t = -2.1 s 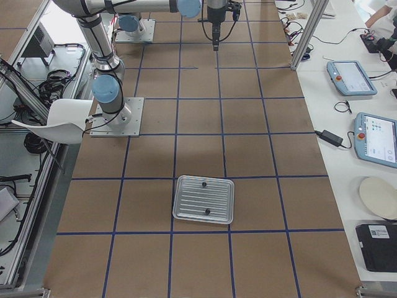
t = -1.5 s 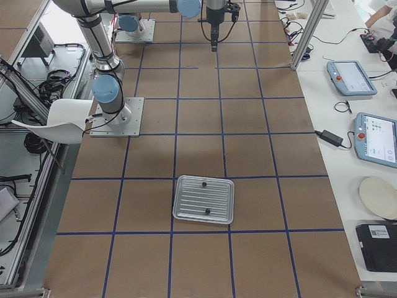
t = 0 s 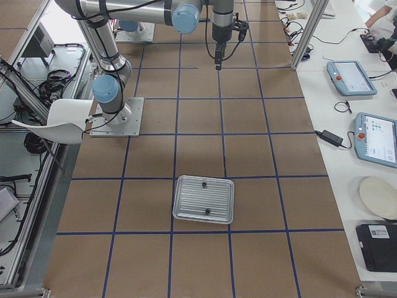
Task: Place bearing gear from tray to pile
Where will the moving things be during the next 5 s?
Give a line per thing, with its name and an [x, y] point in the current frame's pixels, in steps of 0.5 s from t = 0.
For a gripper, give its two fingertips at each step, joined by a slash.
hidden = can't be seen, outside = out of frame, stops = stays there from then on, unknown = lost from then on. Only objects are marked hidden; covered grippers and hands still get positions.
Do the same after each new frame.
robot's right gripper: [222, 60]/[219, 73] [224, 89]/[216, 102] [217, 130]/[211, 147] [209, 177]/[209, 197] [204, 187]/[213, 205] [201, 196]/[214, 210] [201, 204]/[214, 216] [201, 206]/[212, 216] [201, 208]/[208, 214] stops

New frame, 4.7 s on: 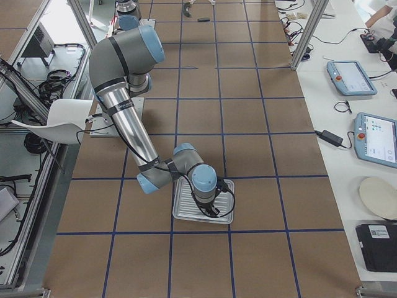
small black bearing gear: [207, 212] [210, 204] [213, 197] [215, 189] [216, 150] [216, 111] [216, 71] [217, 68] [218, 66] [215, 63] [210, 60]
robot's left gripper: outside outside outside outside outside outside outside outside outside/[211, 1] [211, 1]/[211, 9] [213, 20]/[212, 29]
robot's right gripper: [202, 208]/[209, 214] [202, 207]/[209, 214] [203, 209]/[207, 212] [208, 196]/[212, 199] [216, 141]/[219, 144] [222, 95]/[224, 98] [214, 68]/[215, 71] [207, 59]/[207, 62] [213, 54]/[213, 64] [230, 74]/[234, 86] [228, 120]/[236, 133]

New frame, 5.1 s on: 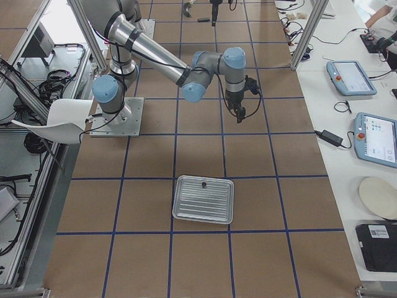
small black bearing gear: [210, 60] [210, 60] [210, 60] [210, 60] [210, 60] [210, 60] [214, 48] [219, 34] [222, 24] hidden hidden
small black bearing gear: [203, 184] [203, 184] [203, 184] [203, 184] [203, 184] [205, 182] [213, 154] [222, 119] [226, 91] [217, 74] [210, 60]
robot's left gripper: [213, 23]/[212, 32] [214, 42]/[212, 51] [212, 52]/[210, 60] [209, 54]/[207, 62] [208, 55]/[207, 62] [208, 56]/[207, 62] [209, 57]/[208, 60] [215, 42]/[215, 44] [218, 11]/[218, 13] outside/[211, 2] [202, 4]/[203, 5]
robot's right gripper: [224, 127]/[234, 140] [201, 163]/[213, 177] [197, 178]/[210, 189] [197, 180]/[208, 190] [198, 182]/[204, 187] [201, 182]/[204, 185] [213, 158]/[216, 161] [226, 117]/[228, 121] [223, 79]/[224, 82] [211, 61]/[211, 64] [207, 55]/[206, 60]

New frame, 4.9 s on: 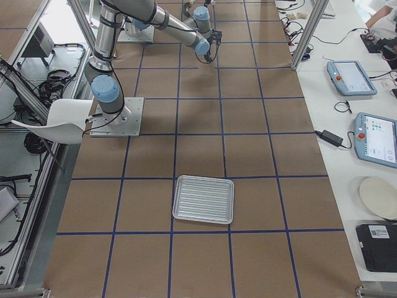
robot's left gripper: [203, 3]/[203, 4] [199, 10]/[199, 11] [198, 10]/[198, 11] [199, 6]/[199, 10] outside/[209, 5] [219, 8]/[218, 16] [217, 28]/[216, 37] [214, 48]/[212, 56] [211, 52]/[210, 60] [209, 54]/[207, 61] [208, 56]/[208, 58]
robot's right gripper: [206, 56]/[206, 60] [212, 47]/[212, 57] [224, 43]/[225, 56] [221, 38]/[221, 51] [216, 38]/[216, 52] [214, 39]/[214, 52] [214, 40]/[214, 53] [215, 40]/[214, 53] [216, 39]/[215, 53] [218, 36]/[217, 49] [216, 36]/[215, 49]

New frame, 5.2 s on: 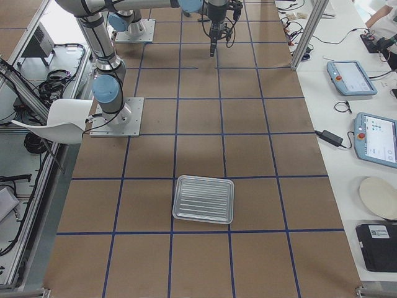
robot's left gripper: [210, 54]/[209, 56] [219, 27]/[218, 29] [217, 2]/[217, 3] outside [200, 1]/[200, 2] [199, 5]/[199, 6] [199, 6]/[199, 7] [198, 6]/[198, 8] [200, 2]/[199, 7] outside outside

